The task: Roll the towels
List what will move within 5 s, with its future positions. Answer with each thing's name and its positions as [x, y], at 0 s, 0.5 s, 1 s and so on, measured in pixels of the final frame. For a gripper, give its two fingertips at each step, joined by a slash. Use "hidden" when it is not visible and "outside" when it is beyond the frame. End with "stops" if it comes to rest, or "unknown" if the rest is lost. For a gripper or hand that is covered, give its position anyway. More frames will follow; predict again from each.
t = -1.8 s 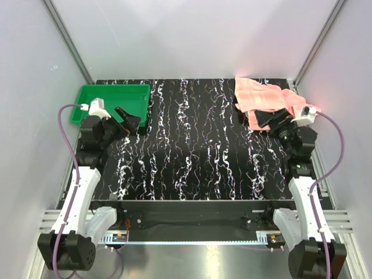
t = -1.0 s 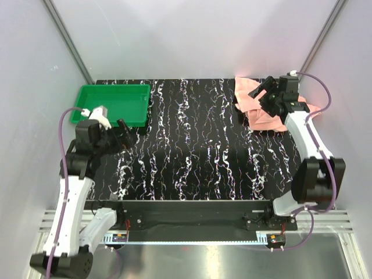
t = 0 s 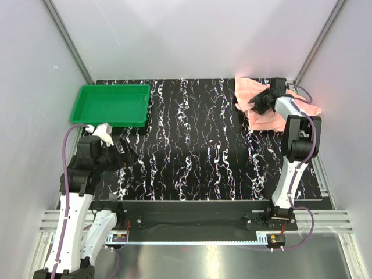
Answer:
pink towel: [263, 105] [248, 109] [233, 113] [204, 132] [192, 141] [192, 141] [192, 141] [192, 141] [193, 140] [202, 143] [206, 145]
robot's left gripper: [119, 160]/[138, 156] [119, 160]/[138, 156] [119, 160]/[138, 156] [121, 158]/[139, 152] [130, 156]/[146, 146] [154, 103]/[171, 98] [150, 116]/[167, 113] [151, 119]/[164, 117] [162, 118]/[162, 118] [153, 124]/[153, 124] [146, 156]/[146, 156]
robot's right gripper: [249, 103]/[253, 109] [250, 102]/[250, 102] [182, 104]/[193, 109] [186, 145]/[204, 149] [234, 123]/[249, 135] [239, 119]/[253, 130] [238, 123]/[252, 134] [237, 124]/[252, 134] [239, 123]/[253, 134] [235, 97]/[249, 107] [224, 99]/[240, 103]

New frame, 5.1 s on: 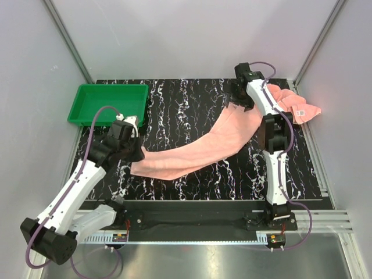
pink towel: [205, 145] [205, 145] [205, 145] [205, 145] [205, 145] [204, 146] [205, 146] [206, 152] [207, 165] [209, 178] [203, 175]
robot's left gripper: [143, 156]/[143, 156] [141, 160]/[141, 160] [141, 160]/[141, 160] [141, 160]/[141, 160] [142, 160]/[142, 160] [142, 161]/[142, 161] [141, 159]/[141, 159] [137, 156]/[137, 156] [119, 141]/[119, 141] [94, 153]/[94, 153] [139, 138]/[139, 138]
robot's right gripper: [229, 108]/[245, 111] [239, 106]/[254, 111] [236, 104]/[248, 108] [241, 108]/[243, 109] [243, 107]/[248, 108] [244, 113]/[245, 113] [252, 108]/[254, 109] [254, 126]/[254, 126] [272, 105]/[272, 105] [327, 128]/[327, 128] [266, 128]/[266, 128]

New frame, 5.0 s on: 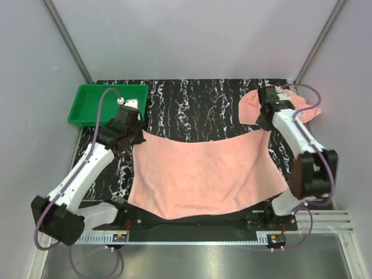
pink towel: [202, 174] [201, 173] [201, 173] [201, 173] [201, 173] [210, 173] [214, 173] stops
robot's left gripper: [140, 136]/[140, 136] [131, 125]/[146, 122] [124, 145]/[140, 138] [134, 163]/[146, 155] [132, 159]/[145, 152] [131, 159]/[143, 152] [132, 161]/[144, 154] [133, 157]/[145, 150] [133, 144]/[145, 138] [139, 144]/[150, 140] [144, 140]/[145, 140]
robot's right gripper: [265, 128]/[265, 128] [256, 114]/[272, 122] [276, 132]/[289, 145] [268, 143]/[276, 153] [260, 153]/[260, 153] [286, 161]/[286, 161] [295, 166]/[295, 166] [285, 150]/[294, 165] [286, 131]/[297, 145] [284, 130]/[296, 142] [283, 134]/[292, 144]

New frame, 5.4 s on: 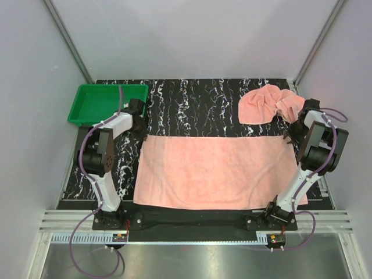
pink towel: [216, 173] [216, 173] [210, 160] [208, 153] [209, 166] [209, 168] [206, 168] [206, 168] [206, 167] [207, 163] [208, 162]
robot's left gripper: [144, 140]/[145, 140] [144, 139]/[144, 139] [136, 119]/[136, 119] [129, 127]/[129, 127] [125, 158]/[127, 156] [110, 161]/[123, 150] [114, 146]/[130, 136] [126, 158]/[140, 150] [137, 154]/[137, 154] [124, 145]/[124, 145] [125, 148]/[125, 148]
robot's right gripper: [285, 139]/[289, 143] [286, 140]/[286, 140] [279, 119]/[279, 119] [272, 136]/[272, 136] [285, 157]/[288, 164] [292, 149]/[296, 169] [296, 128]/[300, 145] [275, 137]/[282, 152] [276, 137]/[282, 151] [281, 140]/[288, 153] [286, 134]/[294, 145]

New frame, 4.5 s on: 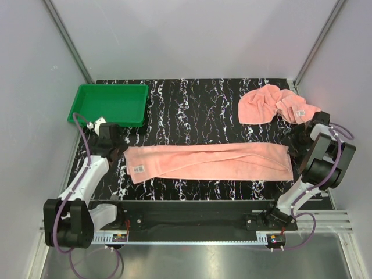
pink towel: [208, 163] [208, 162] [208, 162] [209, 159] [211, 147] [209, 154] [202, 154] [204, 143] [207, 162] [207, 166] [205, 156]
robot's left gripper: [124, 145]/[124, 145] [125, 148]/[125, 148] [126, 148]/[126, 148] [124, 148]/[124, 148] [112, 134]/[112, 134] [96, 144]/[96, 144] [115, 147]/[115, 147] [113, 133]/[113, 133] [98, 148]/[98, 148] [116, 153]/[116, 153] [117, 138]/[120, 136]
robot's right gripper: [281, 140]/[288, 152] [285, 135]/[293, 146] [281, 143]/[287, 149] [284, 143]/[284, 143] [301, 121]/[301, 121] [315, 137]/[315, 137] [286, 143]/[286, 143] [289, 127]/[289, 127] [309, 143]/[309, 143] [284, 150]/[284, 150] [281, 133]/[281, 133]

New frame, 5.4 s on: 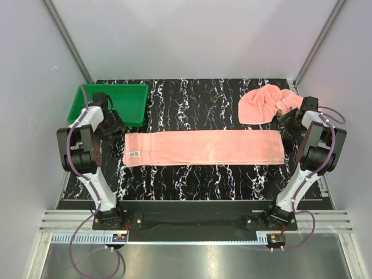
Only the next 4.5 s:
pink towel: [203, 148] [203, 148] [203, 148] [203, 148] [203, 148] [203, 148] [203, 148] [202, 148] [193, 147] [185, 146]
robot's left gripper: [110, 139]/[123, 132] [103, 136]/[117, 127] [123, 146]/[137, 139] [129, 143]/[142, 137] [129, 143]/[142, 136] [129, 142]/[142, 136] [128, 142]/[141, 135] [128, 142]/[141, 135] [128, 141]/[141, 134] [134, 137]/[148, 131]
robot's right gripper: [278, 125]/[286, 138] [295, 120]/[305, 137] [282, 147]/[289, 162] [283, 154]/[287, 162] [284, 156]/[285, 158] [283, 152]/[291, 166] [280, 155]/[285, 166] [279, 155]/[280, 156] [267, 133]/[268, 134] [214, 122]/[215, 122]

